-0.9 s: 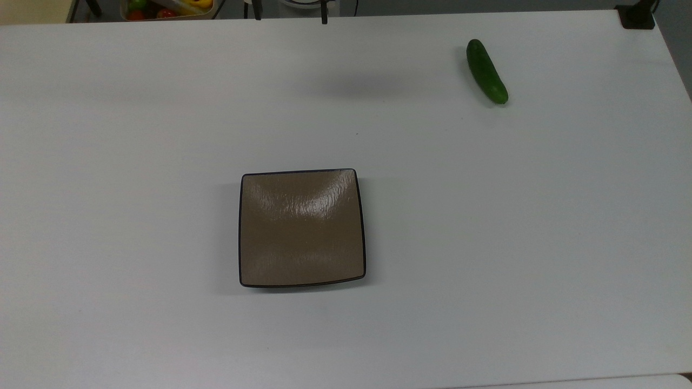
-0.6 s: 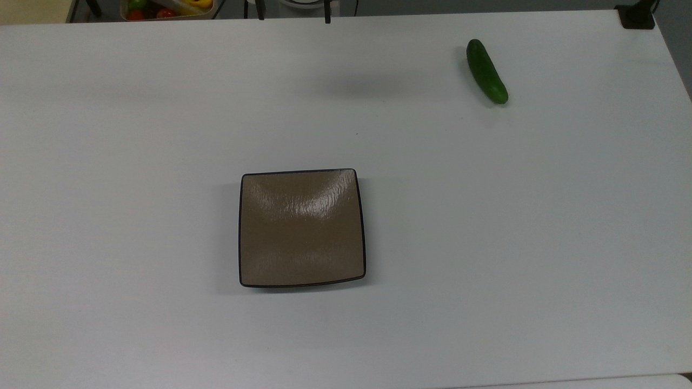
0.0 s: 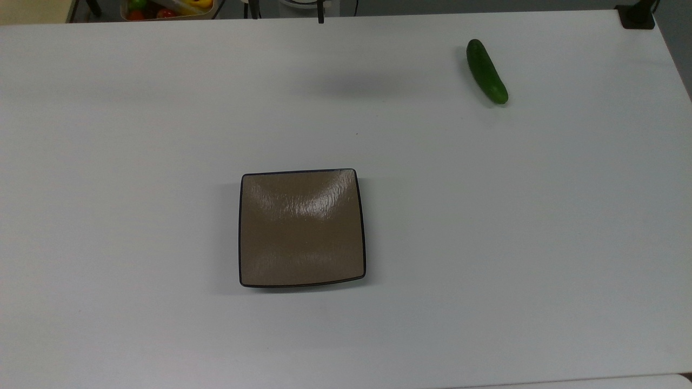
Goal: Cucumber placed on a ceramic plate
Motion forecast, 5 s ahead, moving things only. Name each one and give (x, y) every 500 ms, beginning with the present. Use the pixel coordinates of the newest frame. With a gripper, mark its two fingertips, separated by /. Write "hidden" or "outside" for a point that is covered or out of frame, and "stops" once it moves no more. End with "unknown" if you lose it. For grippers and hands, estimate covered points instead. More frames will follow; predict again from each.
green cucumber: (488, 71) (488, 71) (488, 71) (488, 71) (488, 71) (488, 71) (488, 71) (488, 71) (488, 71) (489, 71) (488, 54)
gripper: (259, 15)/(318, 18) (308, 14)/(367, 12) (373, 1)/outside outside (454, 38)/(496, 20) (466, 65)/(508, 52) (471, 71)/(512, 58) (476, 69)/(516, 56) (474, 75)/(507, 64) (481, 75)/(499, 69) (480, 62)/(500, 55)

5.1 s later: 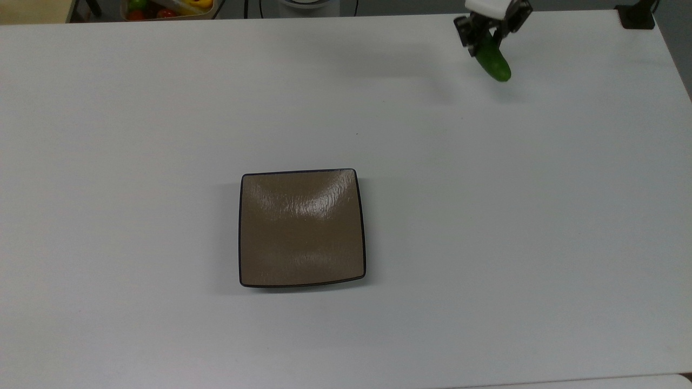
green cucumber: (488, 50) (464, 28) (420, 36) (377, 74) (338, 154) (324, 209) (319, 225) (305, 238) (308, 240) stops
gripper: (478, 54)/(499, 48) (452, 24)/(476, 20) (404, 35)/(430, 30) (361, 75)/(387, 70) (322, 156)/(348, 151) (310, 212)/(336, 209) (307, 228)/(333, 225) (291, 228)/(334, 224) (272, 193)/(331, 187) (259, 31)/(320, 23) outside

